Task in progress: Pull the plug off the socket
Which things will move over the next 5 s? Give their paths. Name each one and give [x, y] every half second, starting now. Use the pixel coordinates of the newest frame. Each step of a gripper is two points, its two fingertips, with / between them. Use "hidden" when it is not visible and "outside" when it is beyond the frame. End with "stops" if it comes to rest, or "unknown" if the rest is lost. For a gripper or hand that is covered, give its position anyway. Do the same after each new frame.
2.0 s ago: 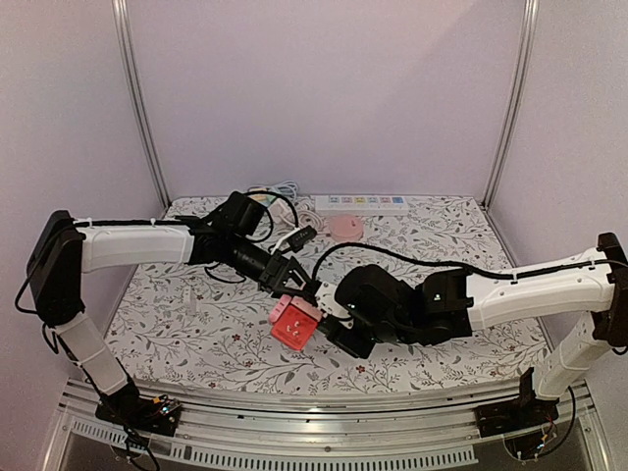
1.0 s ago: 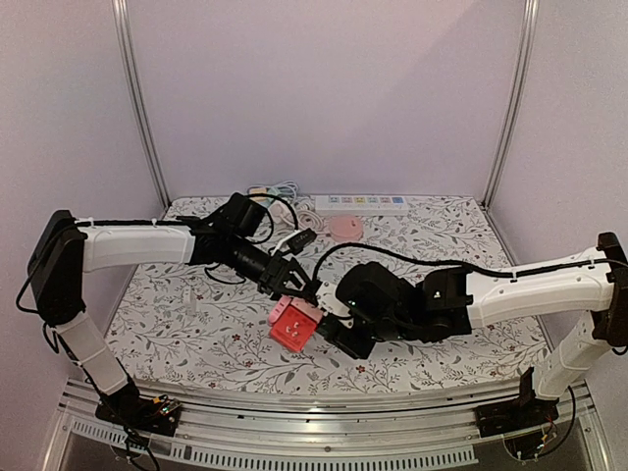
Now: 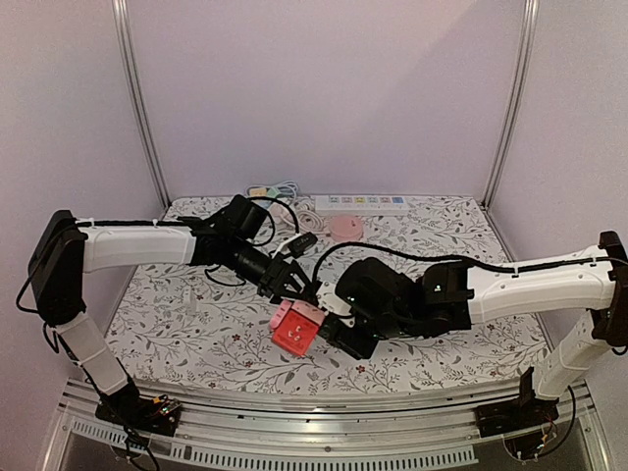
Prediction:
light pink cube socket: [309, 311] [307, 313] [304, 307] [302, 304] [299, 304] [298, 298] [297, 297] stops
red cube socket: [295, 332] [294, 335] [290, 327] [287, 325] [285, 324] [284, 320] [282, 319] [282, 319] stops
flat pink plug adapter: [281, 314] [279, 317] [274, 311] [272, 308] [270, 307] [269, 303] [267, 300] stops
dark green cube plug: [334, 329] [333, 331] [328, 324] [327, 321] [325, 320] [323, 315] [322, 314] stops
robot's left gripper: [312, 305]/[318, 300] [310, 306]/[315, 301] [305, 297]/[311, 292] [302, 297]/[308, 290] [301, 295]/[307, 289] [300, 291]/[305, 284] [298, 289]/[304, 282] stops
robot's right gripper: [330, 339]/[344, 316] [328, 346]/[341, 321] [325, 337]/[338, 311] [322, 335]/[335, 311] [321, 338]/[333, 312] [320, 330]/[333, 306] [317, 332]/[330, 308] [317, 333]/[330, 307] [318, 327]/[332, 302] [315, 330]/[329, 305] [314, 332]/[328, 306]

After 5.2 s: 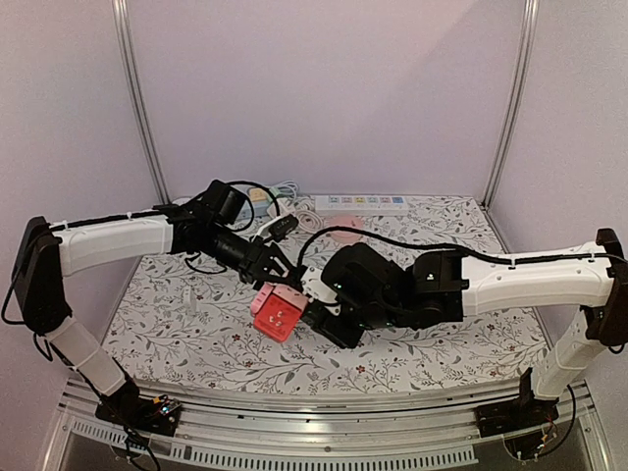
light pink cube socket: [292, 295] [293, 298] [293, 290] [278, 268] [240, 243] [223, 232] [224, 231] [225, 231] [237, 236] [253, 243] [267, 252]
red cube socket: [277, 318] [278, 321] [276, 317] [265, 297] [233, 274] [219, 264] [220, 264] [221, 264] [237, 269] [257, 276] [271, 285]
flat pink plug adapter: [262, 298] [262, 302] [261, 300] [249, 283] [214, 264] [200, 256] [200, 256] [202, 257] [218, 264] [239, 273] [255, 282]
dark green cube plug: [317, 315] [318, 317] [332, 345] [347, 327] [324, 311] [299, 307] [279, 310] stops
robot's left gripper: [295, 287]/[300, 280] [293, 291]/[299, 284] [292, 288]/[298, 285] [276, 269]/[286, 267] [221, 234]/[233, 232] [215, 226]/[227, 226] [216, 227]/[228, 226] [219, 229]/[231, 228] [222, 236]/[237, 230] [239, 244]/[256, 232] [255, 259]/[273, 247]
robot's right gripper: [313, 332]/[328, 307] [316, 334]/[329, 310] [328, 347]/[339, 320] [342, 341]/[357, 318] [334, 310]/[355, 297] [281, 309]/[302, 301] [266, 318]/[291, 310] [268, 313]/[303, 301] [284, 281]/[323, 269] [281, 290]/[314, 275] [262, 284]/[288, 272]

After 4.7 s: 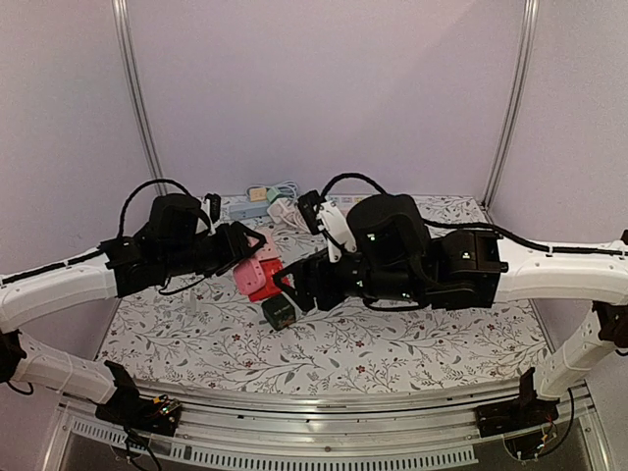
light pink cube socket: [260, 246] [273, 258] [272, 258] hidden hidden hidden [277, 250] [282, 246] [290, 253] [301, 261] [301, 256]
red cube socket: [266, 279] [276, 291] [272, 289] hidden hidden hidden [283, 277] [288, 273] [300, 285] [308, 292] [307, 287]
flat pink plug adapter: [249, 277] [261, 286] [261, 289] [259, 292] [256, 294] [263, 300] [273, 302] [278, 300] [288, 308] [297, 315] [296, 312]
robot's left gripper: [246, 252]/[264, 240] [261, 260]/[279, 248] [262, 260]/[279, 248] [263, 260]/[280, 248] [265, 263]/[283, 252] [263, 259]/[280, 248] [266, 252]/[281, 239] [272, 248]/[286, 235] [283, 257]/[298, 246] [293, 263]/[307, 253] [294, 258]/[307, 248]
robot's right gripper: [274, 279]/[305, 265] [257, 285]/[281, 275] [255, 287]/[278, 277] [256, 285]/[278, 276] [247, 303]/[264, 288] [258, 322]/[278, 297] [281, 276]/[321, 257] [275, 284]/[319, 269] [278, 275]/[312, 266] [287, 283]/[321, 273] [291, 283]/[335, 271]

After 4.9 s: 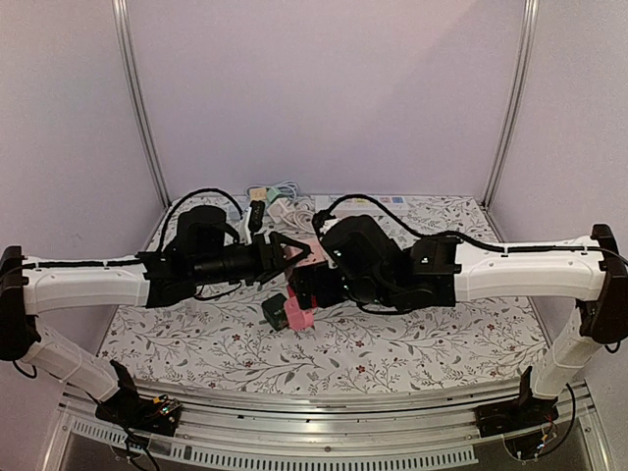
light pink cube socket: [304, 257] [282, 247] [282, 247] [299, 248] [295, 253] [295, 253] [291, 256] [287, 258] [284, 258] [279, 253] [277, 251]
red cube socket: [309, 288] [291, 278] [291, 278] [306, 278] [305, 282] [304, 283] [300, 284] [298, 286] [295, 287] [287, 282] [285, 282]
flat pink plug adapter: [298, 313] [283, 304] [283, 304] [292, 308] [293, 312] [292, 312] [292, 313] [292, 313] [291, 314] [282, 312] [281, 312]
robot's left gripper: [295, 260]/[308, 250] [274, 250]/[287, 240] [273, 249]/[284, 238] [291, 253]/[301, 243] [292, 256]/[303, 246] [291, 254]/[301, 244] [293, 252]/[302, 243] [289, 253]/[300, 244] [286, 254]/[297, 245] [276, 255]/[287, 245] [273, 251]/[284, 240]
robot's right gripper: [289, 283]/[333, 272] [301, 268]/[345, 262] [301, 283]/[345, 276] [272, 273]/[319, 265] [270, 284]/[317, 271] [286, 300]/[331, 285] [278, 304]/[323, 287] [281, 303]/[317, 289] [281, 306]/[315, 287] [272, 300]/[308, 288] [268, 304]/[301, 286]

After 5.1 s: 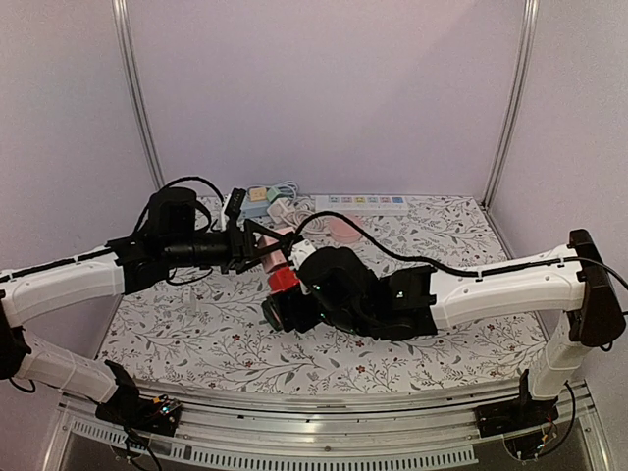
light pink cube socket: [277, 250] [256, 245] [246, 251] [248, 250] [245, 247] [242, 263] [223, 308] [215, 325] [223, 325] [227, 327] [229, 323]
red cube socket: [285, 282] [267, 277] [258, 283] [261, 286] [272, 289] [309, 277] [362, 257] [360, 271] [355, 273] [352, 274] [345, 287]
flat pink plug adapter: [281, 312] [263, 307] [254, 313] hidden hidden [293, 310] hidden hidden hidden hidden hidden
robot's left gripper: [273, 251]/[284, 240] [253, 245]/[264, 234] [240, 254]/[250, 241] [244, 251]/[255, 240] [238, 249]/[249, 237] [233, 262]/[248, 253] [212, 307]/[233, 303] [204, 322]/[227, 320] [213, 319]/[236, 317] [214, 318]/[243, 318] [204, 300]/[243, 299]
robot's right gripper: [268, 303]/[301, 285] [252, 293]/[288, 280] [242, 301]/[276, 286] [246, 306]/[280, 285] [257, 304]/[292, 289] [294, 292]/[330, 280] [347, 270]/[382, 262] [346, 287]/[380, 276] [341, 288]/[374, 276] [338, 289]/[371, 277] [331, 302]/[363, 291]

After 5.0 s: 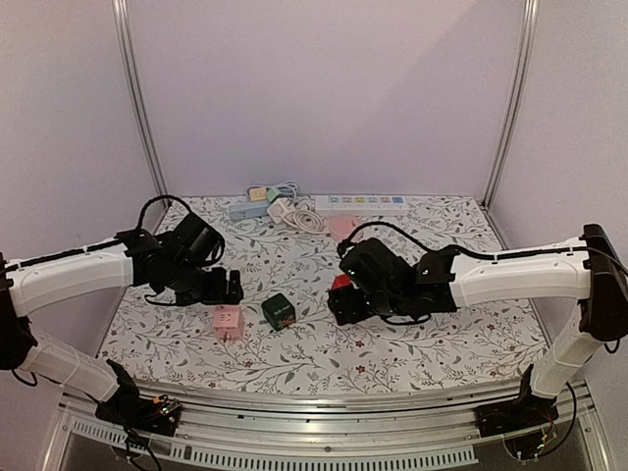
red cube socket: [344, 288] [343, 309] [343, 324] [343, 323] [344, 321] [343, 320] [339, 321] [339, 321] [339, 325] [340, 330] [339, 332]
flat pink plug adapter: hidden hidden [332, 339] hidden hidden hidden hidden hidden hidden [319, 340] [317, 342]
robot's left gripper: [203, 298]/[242, 296] [213, 290]/[252, 292] [234, 290]/[271, 295] [290, 309]/[328, 322] [319, 325]/[357, 338] [315, 331]/[341, 338] [298, 331]/[319, 337] [313, 328]/[327, 333] [314, 331]/[318, 333] [310, 339]/[314, 341] [311, 340]/[316, 341]
robot's right gripper: [331, 304]/[362, 293] [327, 324]/[357, 313] [318, 324]/[357, 313] [352, 291]/[392, 287] [363, 294]/[404, 290] [364, 296]/[405, 292] [361, 295]/[402, 292] [359, 298]/[399, 295] [357, 298]/[397, 296] [346, 314]/[386, 310] [324, 330]/[366, 320]

